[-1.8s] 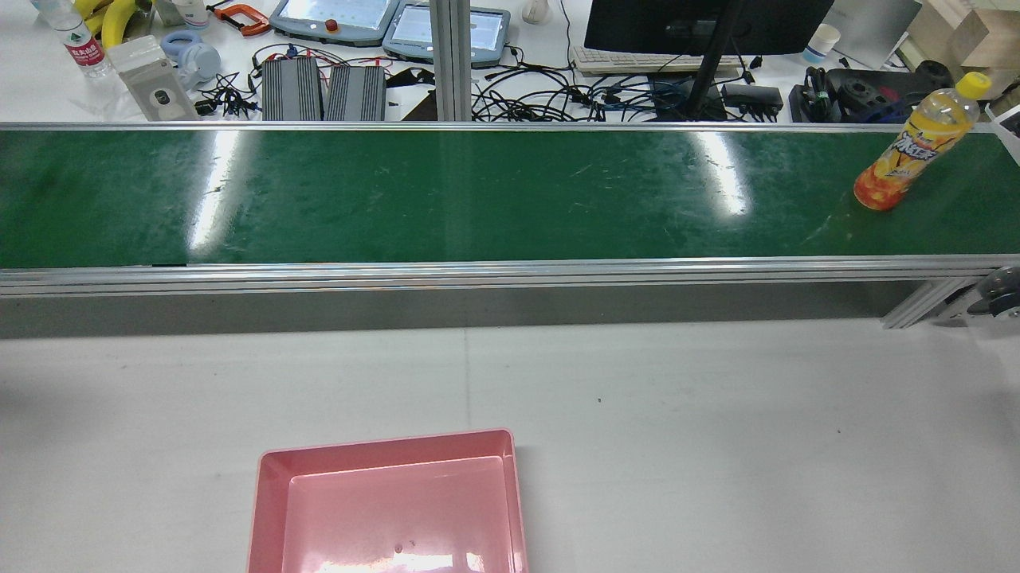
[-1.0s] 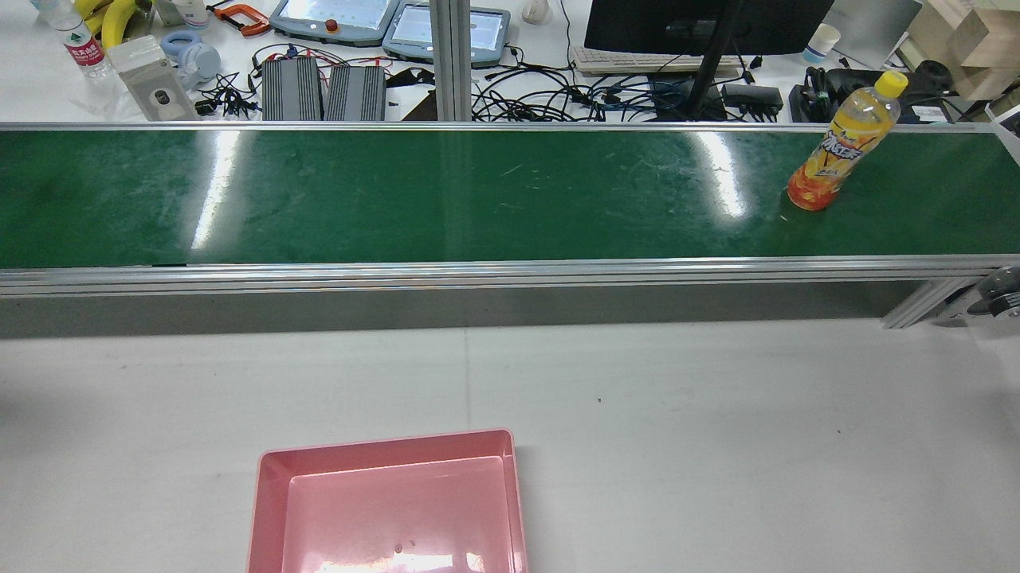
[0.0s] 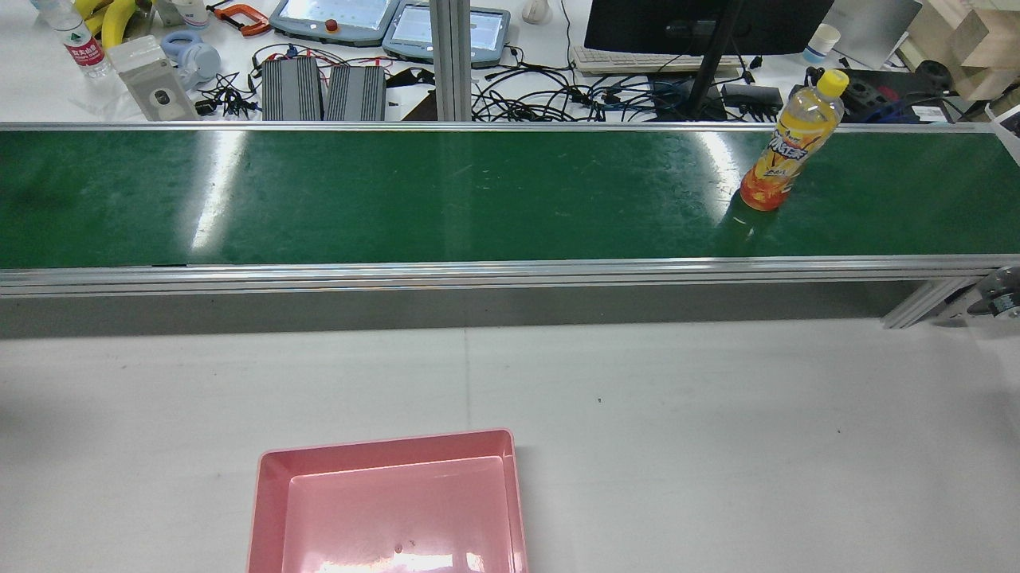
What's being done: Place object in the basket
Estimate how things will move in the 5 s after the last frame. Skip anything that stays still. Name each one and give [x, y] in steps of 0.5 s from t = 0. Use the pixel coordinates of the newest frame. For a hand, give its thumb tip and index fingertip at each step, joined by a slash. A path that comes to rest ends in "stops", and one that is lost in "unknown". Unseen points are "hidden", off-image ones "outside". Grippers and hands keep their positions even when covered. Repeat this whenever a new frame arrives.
orange drink bottle with yellow cap: [792, 143] [759, 143] [721, 143] [684, 142] [657, 142] [629, 142] [603, 142] [563, 140] [531, 140] [488, 140] [443, 140]

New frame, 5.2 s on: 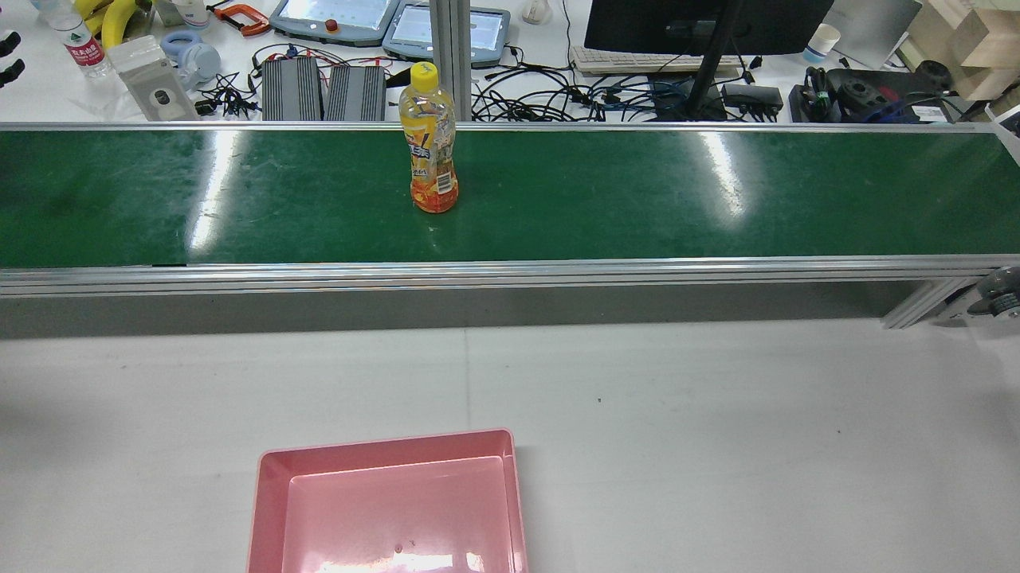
orange drink bottle with yellow cap: [429, 140] [398, 139] [368, 138] [339, 138] [310, 138] [269, 138] [222, 138] [194, 138] [142, 138] [99, 138] [82, 137]
left five-fingered robot hand: outside [0, 140]/[35, 29] [2, 135]/[35, 23] [5, 126]/[35, 13] [8, 116]/[35, 4] [19, 123]/[45, 4] [33, 139]/[61, 11] [40, 146]/[70, 13] [55, 152]/[88, 22] [74, 163]/[113, 41] [77, 162]/[118, 47]

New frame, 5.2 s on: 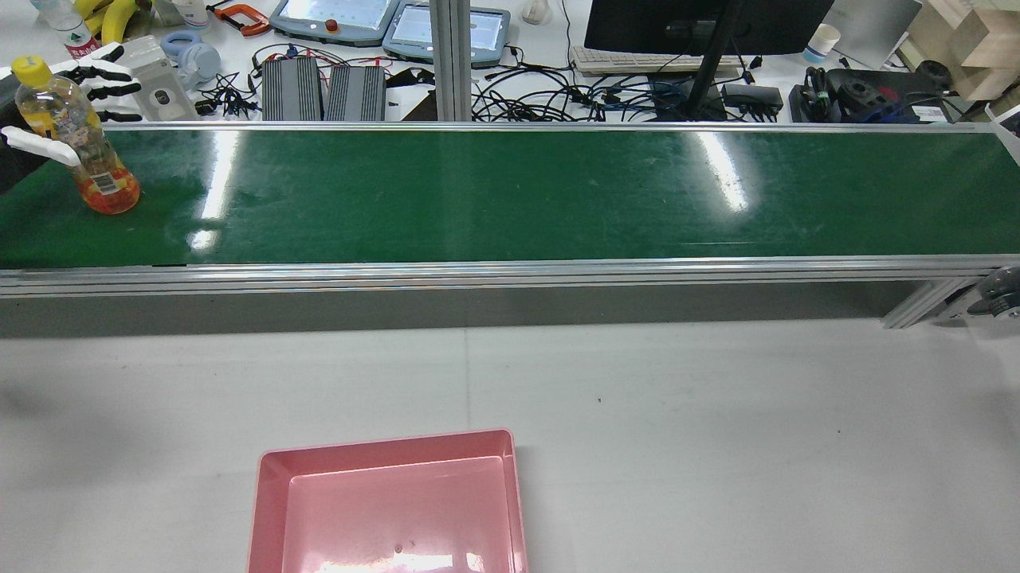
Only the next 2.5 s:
orange drink bottle with yellow cap: [75, 137] [123, 173] [172, 209] [232, 267] [310, 381] [352, 462]
left five-fingered robot hand: [78, 161]/[120, 49] [137, 184]/[173, 100] [196, 207]/[227, 151] [264, 262]/[294, 222] [346, 391]/[380, 340] [390, 481]/[424, 420]

